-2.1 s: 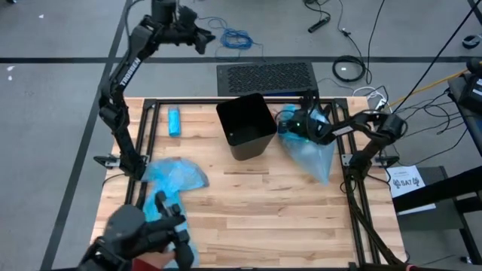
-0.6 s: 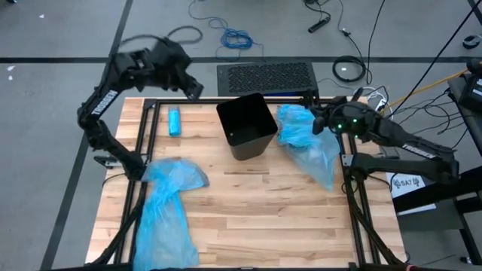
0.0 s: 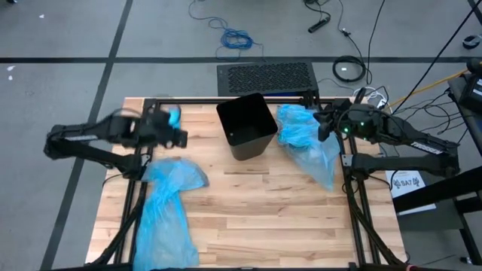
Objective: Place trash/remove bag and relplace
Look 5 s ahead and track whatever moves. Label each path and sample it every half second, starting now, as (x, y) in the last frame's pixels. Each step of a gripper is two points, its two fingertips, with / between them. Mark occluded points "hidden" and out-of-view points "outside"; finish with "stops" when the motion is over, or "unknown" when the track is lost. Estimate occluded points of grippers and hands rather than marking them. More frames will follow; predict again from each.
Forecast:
empty blue trash bag: (169, 213) (169, 213) (169, 213) (169, 213) (169, 214) (175, 215) (189, 198) (199, 139) (216, 94) (239, 68) (250, 72)
robot's left gripper: (179, 127)/(186, 129) (197, 150)/(203, 149) (195, 148)/(205, 147) (181, 162)/(193, 162) (170, 172)/(184, 174) (177, 190)/(189, 189) (208, 165)/(208, 165) (198, 109)/(198, 109) (207, 50)/(207, 50) (229, 4)/(229, 4) (239, 3)/(239, 3)
robot's right gripper: (313, 114)/(313, 114) (312, 116)/(312, 116) (312, 117)/(312, 117) (311, 117)/(311, 117) (309, 119)/(309, 119) (308, 121)/(308, 121) (305, 120)/(305, 120) (302, 118)/(302, 118) (296, 119)/(296, 119) (295, 118)/(295, 118) (302, 112)/(302, 112)

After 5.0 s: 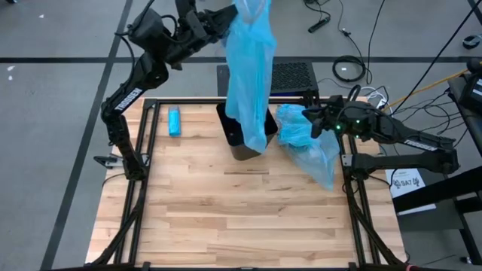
empty blue trash bag: (250, 72) (245, 75) (239, 78) (238, 77) (237, 76) (243, 83) (250, 93) (258, 103) (265, 114) (263, 121) (264, 129)
robot's left gripper: (239, 3)/(239, 3) (233, 37)/(233, 37) (212, 34)/(212, 34) (220, 45)/(220, 45) (225, 48)/(225, 48) (224, 61)/(224, 61) (245, 83)/(245, 83) (248, 99)/(248, 99) (263, 114)/(263, 114) (246, 115)/(246, 115) (254, 124)/(254, 125)
robot's right gripper: (302, 112)/(302, 112) (304, 111)/(304, 111) (304, 111)/(304, 111) (283, 125)/(283, 125) (248, 116)/(248, 116) (254, 123)/(254, 123) (280, 111)/(280, 111) (291, 114)/(291, 114) (295, 114)/(295, 114) (293, 112)/(293, 112) (279, 108)/(279, 108)

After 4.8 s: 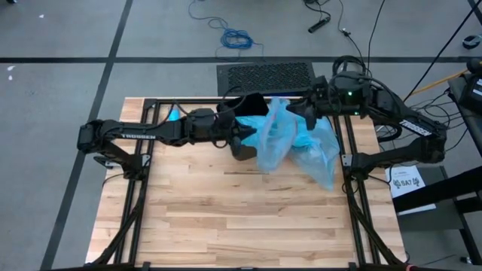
empty blue trash bag: (269, 133) (257, 125) (251, 123) (250, 131) (256, 129) (251, 126) (248, 127) (245, 131) (244, 133) (244, 133) (242, 125)
robot's left gripper: (256, 127)/(256, 127) (244, 116)/(244, 117) (239, 115)/(241, 121) (225, 102)/(227, 110) (223, 117)/(224, 124) (205, 110)/(208, 117) (203, 97)/(205, 104) (208, 95)/(209, 105) (215, 99)/(215, 109) (221, 101)/(221, 106) (209, 98)/(209, 98)
robot's right gripper: (287, 107)/(287, 107) (267, 113)/(267, 113) (261, 120)/(261, 120) (259, 117)/(259, 117) (262, 113)/(262, 113) (224, 112)/(224, 112) (213, 109)/(213, 109) (219, 124)/(219, 124) (219, 127)/(219, 127) (219, 127)/(219, 127) (234, 118)/(234, 118)

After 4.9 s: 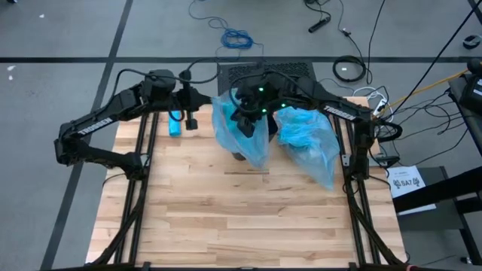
empty blue trash bag: (240, 128) (247, 111) (245, 114) (246, 113) (250, 118) (250, 118) (251, 121) (249, 120) (244, 114) (240, 108) (244, 109)
robot's left gripper: (213, 98)/(213, 99) (205, 109)/(205, 109) (204, 114)/(204, 114) (200, 118)/(200, 119) (202, 105)/(205, 112) (196, 101)/(200, 111) (214, 87)/(219, 96) (229, 118)/(230, 126) (220, 123)/(224, 129) (202, 120)/(208, 126) (201, 113)/(208, 119)
robot's right gripper: (231, 118)/(231, 118) (262, 98)/(262, 98) (267, 73)/(267, 73) (273, 80)/(273, 80) (270, 83)/(270, 83) (264, 93)/(264, 93) (252, 116)/(252, 116) (256, 121)/(256, 121) (254, 114)/(254, 114) (253, 83)/(253, 83) (261, 87)/(261, 87)

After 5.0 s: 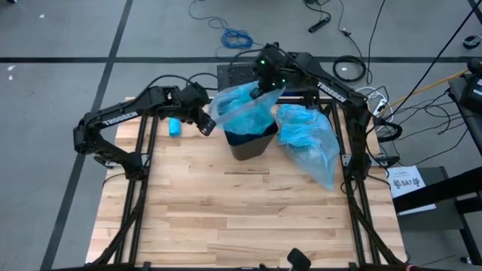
robot's left gripper: (201, 113)/(208, 119) (207, 124)/(214, 130) (205, 116)/(211, 122) (208, 99)/(214, 106) (210, 95)/(216, 103) (207, 94)/(212, 101) (211, 98)/(215, 107) (214, 104)/(217, 111) (209, 97)/(213, 105) (207, 95)/(211, 103) (211, 95)/(215, 102)
robot's right gripper: (261, 87)/(261, 87) (264, 99)/(264, 99) (268, 91)/(268, 91) (261, 88)/(261, 88) (257, 100)/(257, 100) (253, 98)/(253, 98) (249, 96)/(249, 96) (253, 99)/(253, 99) (250, 95)/(250, 95) (248, 94)/(248, 94) (253, 94)/(253, 94)

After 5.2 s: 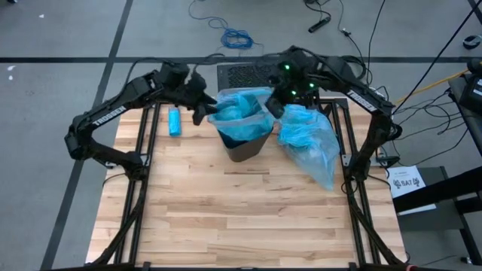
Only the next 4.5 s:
empty blue trash bag: (242, 114) (242, 118) (241, 121) (240, 125) (241, 126) (241, 127) (240, 125) (238, 125) stops
robot's left gripper: (215, 102)/(217, 109) (228, 129)/(230, 136) (220, 142)/(222, 150) (212, 140)/(215, 148) (209, 145)/(212, 153) (211, 136)/(214, 145) (207, 126)/(210, 135) (206, 122)/(209, 130) stops
robot's right gripper: (264, 103)/(264, 103) (274, 125)/(274, 125) (273, 140)/(273, 140) (265, 149)/(265, 149) (256, 150)/(256, 150) (259, 146)/(259, 146) (267, 135)/(267, 135) (283, 119)/(283, 119) (263, 116)/(263, 116) (266, 108)/(266, 108)

